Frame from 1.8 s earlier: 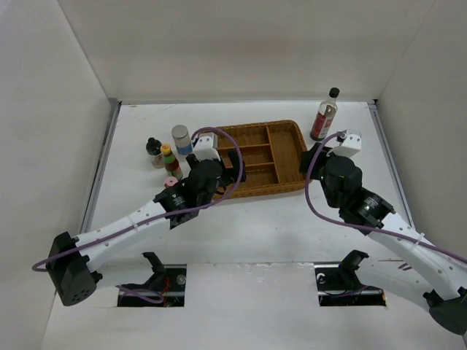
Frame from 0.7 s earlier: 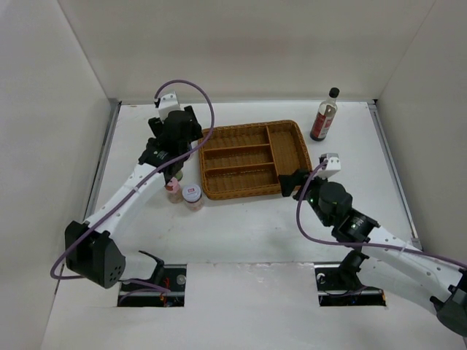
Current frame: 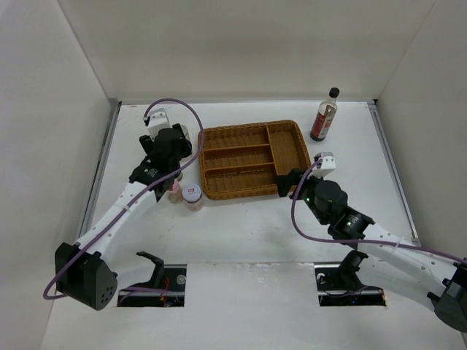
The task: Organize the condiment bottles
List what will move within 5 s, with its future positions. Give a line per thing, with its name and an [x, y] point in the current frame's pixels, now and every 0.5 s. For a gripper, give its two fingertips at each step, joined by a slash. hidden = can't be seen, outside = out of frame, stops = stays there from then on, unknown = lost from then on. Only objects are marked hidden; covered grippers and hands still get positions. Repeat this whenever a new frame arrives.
yellow-capped sauce bottle: [171, 162] [171, 162] [171, 162] [171, 162] [171, 162] [184, 142] [204, 136] [218, 133] stops
robot's left gripper: [162, 149]/[178, 142] [160, 148]/[173, 142] [161, 150]/[169, 146] [158, 147]/[167, 143] [158, 148]/[165, 145] [169, 119]/[177, 116] [211, 107]/[218, 106] [210, 104]/[217, 102] [207, 103]/[214, 102] stops

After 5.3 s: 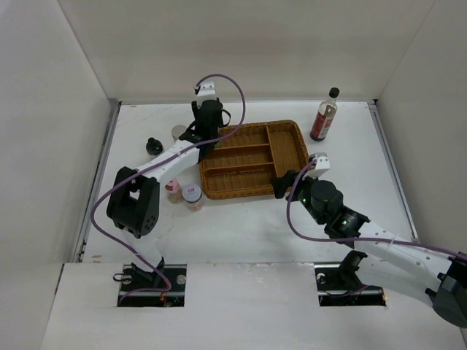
silver-lidded jar with blue label: [182, 140] [182, 140] hidden [182, 140] [180, 136] [194, 117] [228, 115] [238, 130] [237, 131] stops
robot's left gripper: [206, 114]/[212, 113] [205, 123]/[222, 120] [180, 119]/[203, 111] [170, 141]/[190, 133] [174, 134]/[186, 129] [157, 101]/[172, 94] [223, 96]/[238, 93] [231, 112]/[244, 110] [228, 123]/[241, 121] [229, 119]/[250, 116] [196, 127]/[215, 121]
robot's right gripper: [272, 178]/[289, 177] [272, 178]/[289, 176] [272, 178]/[289, 176] [276, 176]/[288, 175] [275, 176]/[290, 175] [275, 176]/[292, 175] [288, 174]/[306, 175] [290, 174]/[309, 175] [290, 174]/[309, 176] [291, 175]/[310, 177] [291, 177]/[296, 177]

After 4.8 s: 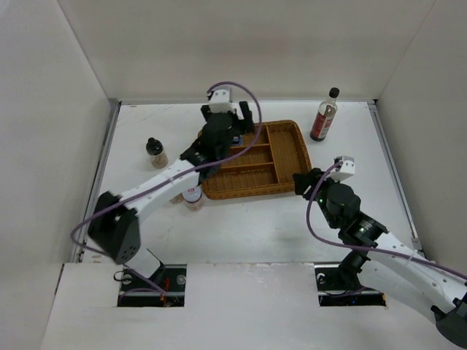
black-capped spice shaker: [156, 153] hidden [156, 153] [158, 153] [168, 127] [236, 103] [260, 128] [259, 131] hidden hidden hidden
robot's left gripper: [227, 114]/[248, 111] [150, 154]/[166, 145] [145, 148]/[162, 138] [149, 148]/[160, 141] [153, 123]/[166, 114] [227, 88]/[242, 84] [255, 116]/[268, 115] [255, 116]/[268, 116] [254, 116]/[267, 116] [251, 121]/[264, 122] [252, 125]/[272, 126]
robot's right gripper: [295, 174]/[308, 175] [269, 184]/[287, 183] [264, 186]/[282, 183] [264, 186]/[281, 183] [269, 183]/[286, 182] [282, 174]/[299, 176] [295, 173]/[312, 178] stops

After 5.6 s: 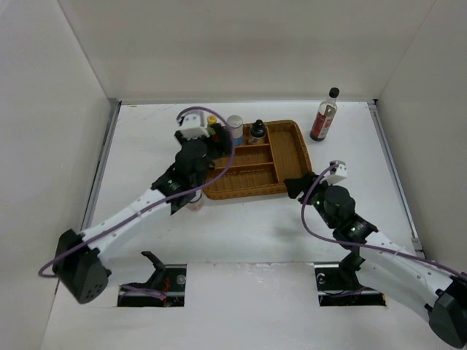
pink-capped small bottle: hidden hidden [174, 190] hidden hidden hidden hidden [217, 155] stops
robot's left gripper: [206, 136]/[227, 132] [161, 177]/[177, 169] [163, 186]/[176, 179] [160, 169]/[171, 163] [205, 138]/[216, 135] [211, 147]/[222, 145] [206, 156]/[224, 153] [181, 161]/[203, 155] [183, 192]/[204, 189] [185, 195]/[199, 193] [179, 177]/[195, 174]
robot's right gripper: [285, 179]/[299, 182] [270, 186]/[287, 186] stops

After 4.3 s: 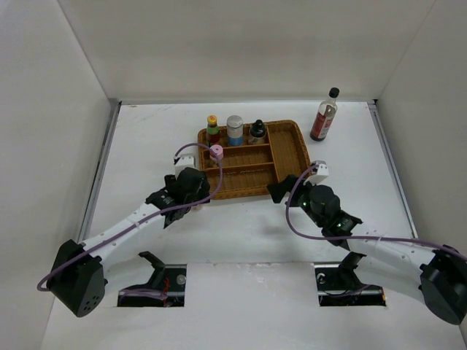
short white-lidded jar: [193, 197] hidden hidden hidden [217, 177] stops
tall glass bottle with red label: [324, 116] [324, 116] [324, 116] [324, 116] [324, 116] [324, 116] [324, 116] [324, 115] [326, 106] [303, 107] [286, 121]
robot's left gripper: [184, 195]/[203, 192] [178, 194]/[193, 191] [205, 165]/[221, 164] [210, 175]/[225, 176] [201, 169]/[226, 168] [170, 185]/[191, 176] [165, 186]/[184, 175] stops
robot's right gripper: [269, 185]/[287, 185] [269, 185]/[287, 185] [269, 184]/[287, 185] [271, 184]/[288, 185] [281, 159]/[286, 160] [314, 98]/[340, 107] [322, 95]/[346, 101] [331, 92]/[340, 93] [332, 84]/[342, 85] [303, 77]/[313, 78] [288, 96]/[297, 96]

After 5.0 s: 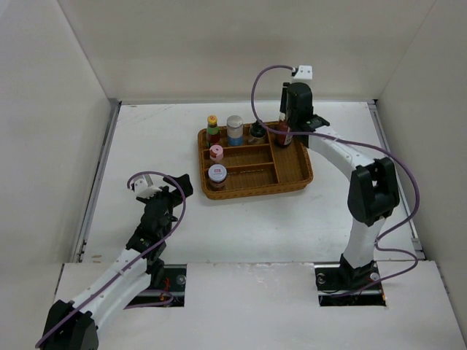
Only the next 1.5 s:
robot's left gripper: [167, 186]/[185, 174] [168, 186]/[185, 175] [163, 193]/[180, 179] [160, 196]/[177, 180]
robot's right gripper: [288, 96]/[297, 96] [279, 109]/[303, 111] [305, 113]/[331, 120] [323, 161]/[341, 176]

